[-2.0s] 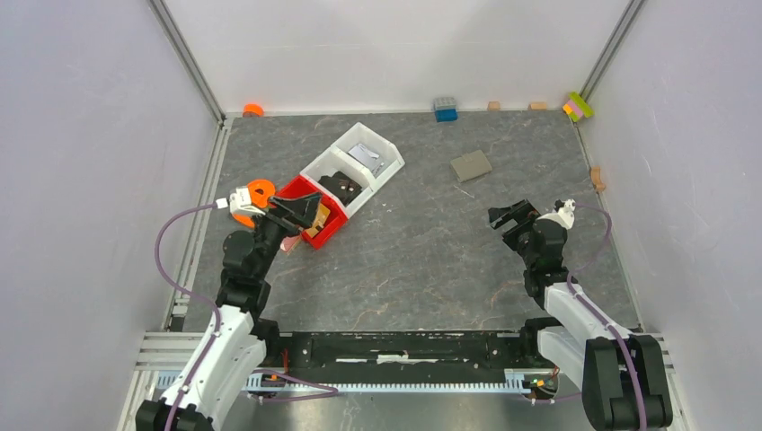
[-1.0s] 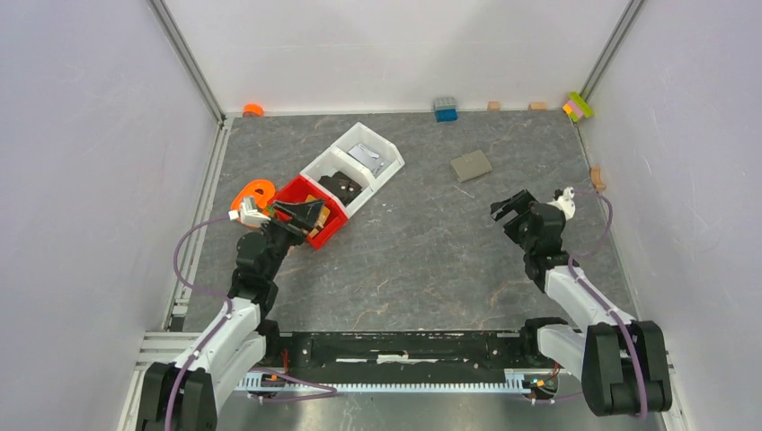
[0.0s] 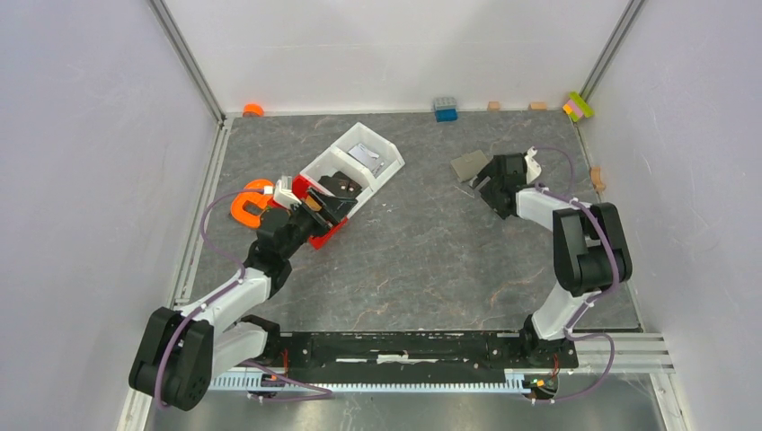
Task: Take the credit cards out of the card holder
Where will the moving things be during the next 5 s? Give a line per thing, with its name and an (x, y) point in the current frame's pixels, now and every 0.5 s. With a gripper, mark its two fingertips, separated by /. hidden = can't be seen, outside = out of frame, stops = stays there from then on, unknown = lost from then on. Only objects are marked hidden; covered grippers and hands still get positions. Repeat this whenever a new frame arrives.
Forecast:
grey card holder: (472, 166) (471, 166) (470, 166) (470, 166) (470, 166) (469, 166) hidden hidden (432, 233) stops
robot's left gripper: (340, 211)/(355, 200) (339, 210)/(355, 199) (333, 205)/(349, 195) (335, 210)/(352, 200) (337, 211)/(354, 201) (338, 211)/(355, 201) (339, 211)/(357, 201) (343, 210)/(361, 201) (373, 216)/(395, 212) (381, 224)/(404, 221) (393, 234)/(415, 233)
robot's right gripper: (476, 186)/(496, 206) (472, 161)/(489, 180) (483, 170)/(483, 170) (466, 203)/(469, 204) (448, 150)/(478, 147) (449, 160)/(477, 152) (450, 186)/(457, 185) (411, 234)/(430, 224) (428, 224)/(459, 220) (430, 228)/(450, 229) (428, 230)/(446, 231)

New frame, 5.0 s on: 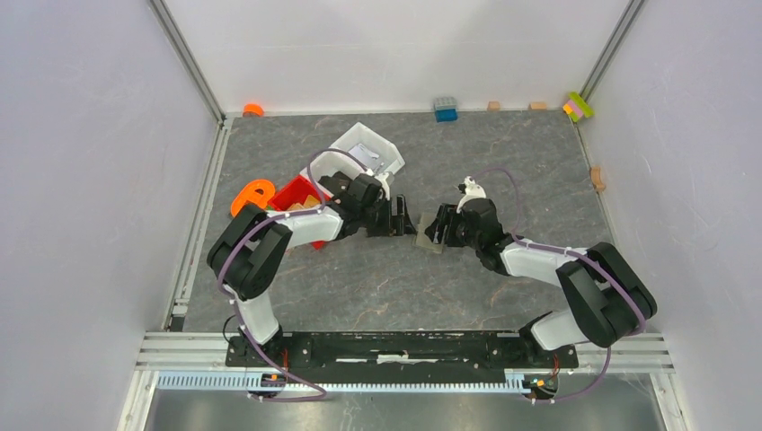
grey card holder: (432, 233) (431, 233) (431, 233) (430, 231) (429, 231) (415, 234) stops
robot's left gripper: (393, 234)/(415, 233) (409, 237)/(428, 238) (417, 239)/(432, 239) (421, 234)/(434, 235) (422, 234)/(435, 235) (422, 230)/(435, 231) (396, 223)/(417, 225) (388, 233)/(407, 234) (387, 236)/(400, 237) (397, 237)/(397, 237) (393, 234)/(407, 234)
robot's right gripper: (428, 230)/(446, 231) (443, 232)/(449, 233) (441, 230)/(444, 231) (443, 228)/(451, 230) (444, 234)/(444, 234) (426, 240)/(426, 240) (434, 231)/(449, 232) (425, 236)/(440, 236) (419, 238)/(434, 237) (418, 236)/(439, 234) (421, 233)/(440, 231)

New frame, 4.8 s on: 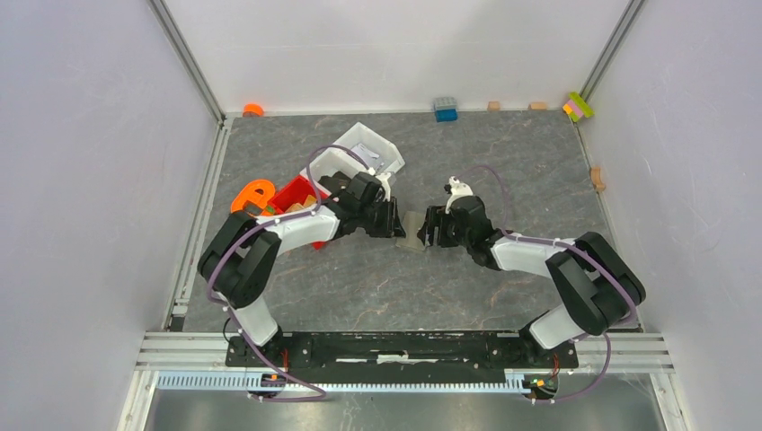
robot's right gripper: (420, 233)/(441, 232) (428, 232)/(429, 232) (423, 233)/(432, 232) (418, 235)/(440, 231) (421, 230)/(439, 228) (443, 227)/(459, 228) (433, 228)/(447, 227) (431, 231)/(431, 231) (431, 229)/(431, 229) stops

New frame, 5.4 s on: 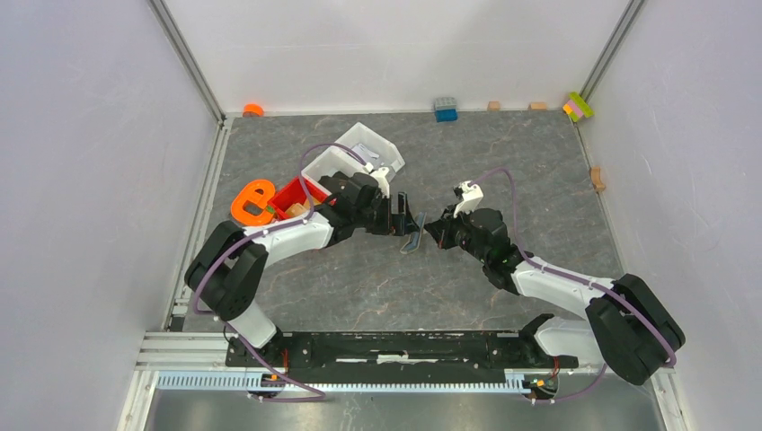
grey card holder: (412, 233) (411, 232) (410, 230) (411, 228) (413, 227) (413, 226) (413, 226) (413, 226) (413, 226) (409, 220) (411, 210)
orange credit card: hidden hidden hidden (415, 230) (416, 228) (417, 228) (418, 228) (419, 227) (418, 227) (418, 221) (422, 211)
robot's left gripper: (394, 227)/(417, 229) (392, 232)/(415, 234) (398, 233)/(404, 233) (395, 232)/(396, 232) (395, 234)/(397, 234) (397, 234)/(400, 234) (399, 234)/(401, 234) (392, 236)/(406, 236) (399, 234)/(406, 233) (404, 232)/(404, 232) (408, 218)/(408, 218)
robot's right gripper: (427, 224)/(427, 224) (427, 225)/(427, 225) (433, 225)/(433, 225) (430, 229)/(451, 229) (422, 235)/(439, 235) (422, 236)/(443, 236) (418, 236)/(438, 236) (430, 229)/(447, 231) (434, 231)/(445, 231) (426, 230)/(450, 231) (423, 227)/(440, 224)

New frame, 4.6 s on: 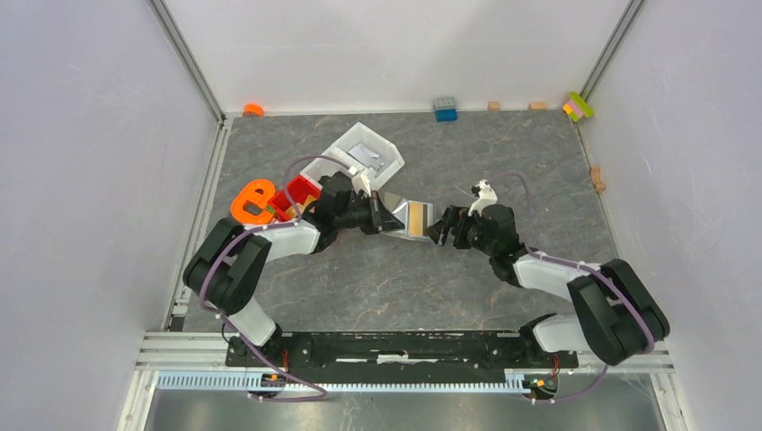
grey card holder: (407, 218) (412, 207) (416, 206) (419, 206) (420, 209) (424, 212) (424, 213) (422, 211) (417, 210) (413, 210) (409, 211)
orange credit card: (418, 219) (424, 208) (427, 206) (428, 206) (429, 208) (432, 212) (432, 213) (429, 211) (425, 209) (421, 209) (419, 210)
robot's left gripper: (404, 226)/(404, 226) (409, 216)/(409, 216) (410, 215)/(410, 215) (412, 217)/(412, 217) (387, 208)/(396, 208) (379, 216)/(388, 214) (407, 223)/(410, 225) (416, 224)/(419, 226) (411, 219)/(415, 220) stops
robot's right gripper: (427, 229)/(451, 230) (424, 225)/(438, 221) (434, 221)/(439, 218) (432, 222)/(433, 221) (435, 221)/(436, 220) (438, 224)/(439, 223) (439, 228)/(440, 228) (434, 225)/(435, 224) (430, 223)/(431, 223) (426, 224)/(427, 223) (422, 226)/(422, 226)

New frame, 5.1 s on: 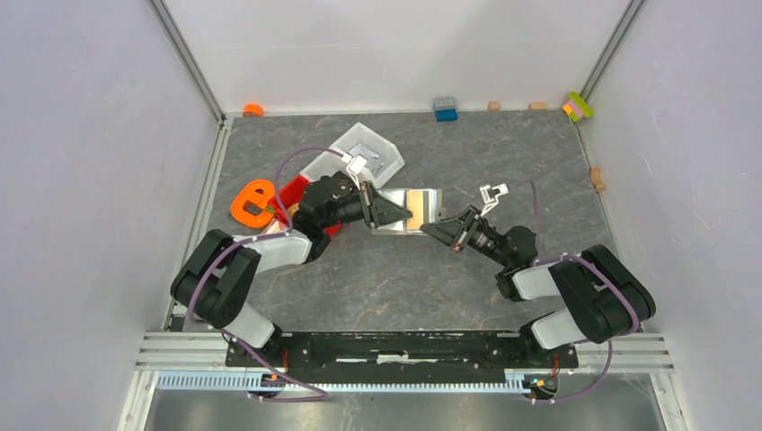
grey card holder: (407, 212) (410, 214) (413, 217) (416, 217) (416, 218) (411, 219) (413, 218) (416, 217) (418, 217) (421, 217) (424, 213)
robot's right gripper: (420, 227)/(421, 226) (420, 230)/(421, 228) (429, 229)/(430, 229) (433, 230)/(433, 230) (434, 230)/(434, 230) (434, 229)/(436, 229) (432, 229)/(434, 228) (431, 228)/(431, 228) (434, 226)/(434, 226) stops

